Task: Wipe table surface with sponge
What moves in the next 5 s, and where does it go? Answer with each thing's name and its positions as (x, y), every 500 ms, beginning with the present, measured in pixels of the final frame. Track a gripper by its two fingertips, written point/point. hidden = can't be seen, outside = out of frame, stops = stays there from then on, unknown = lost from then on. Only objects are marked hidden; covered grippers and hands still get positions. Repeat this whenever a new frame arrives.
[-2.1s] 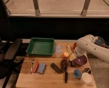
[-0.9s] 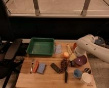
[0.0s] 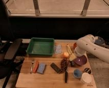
robot's right gripper: (71, 60)/(81, 55) (71, 60)/(81, 55) (68, 59)/(77, 54) (59, 60)/(68, 54) (59, 60)/(68, 54) (53, 61)/(63, 55) (43, 64)/(54, 58) (41, 66)/(52, 60) (40, 66)/(50, 61) (34, 69)/(45, 63) (35, 69)/(46, 63)

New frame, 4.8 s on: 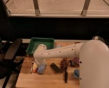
blue rectangular sponge: (41, 68) (41, 69) (41, 70) (40, 70) (41, 71) (45, 72) (44, 69) (42, 72) (45, 75) (44, 71) (41, 74)
robot's right gripper: (35, 69)/(45, 63) (36, 69)/(47, 64) (39, 70)/(46, 66) (41, 68)/(43, 68) (43, 68)/(43, 68) (49, 69)/(49, 69) (46, 66)/(47, 65) (42, 67)/(42, 66) (46, 70)/(47, 70) (46, 66)/(46, 66) (41, 68)/(42, 68)

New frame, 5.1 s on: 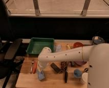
blue rectangular sponge: (41, 75) (44, 80) (43, 72) (41, 71) (41, 71) (43, 69) (46, 67) (43, 68) (42, 71) (48, 73) (50, 68)
robot's right gripper: (42, 70)/(42, 70) (44, 75)/(45, 75) (45, 68)/(46, 67) (41, 64)/(42, 63) (41, 71)/(42, 70) (45, 72)/(46, 72) (47, 64)/(48, 63) (44, 62)/(45, 62) (42, 67)/(43, 66) (49, 68)/(49, 68) (50, 64)/(51, 64)

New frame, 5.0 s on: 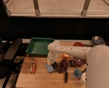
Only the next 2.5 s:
blue rectangular sponge: (50, 68) (43, 67) (44, 73) (50, 72) (45, 69) (41, 71)
robot's right gripper: (50, 64)/(51, 64) (44, 64)/(44, 63) (44, 69)/(44, 69) (50, 69)/(51, 68) (48, 64)/(48, 64) (40, 66)/(41, 66)

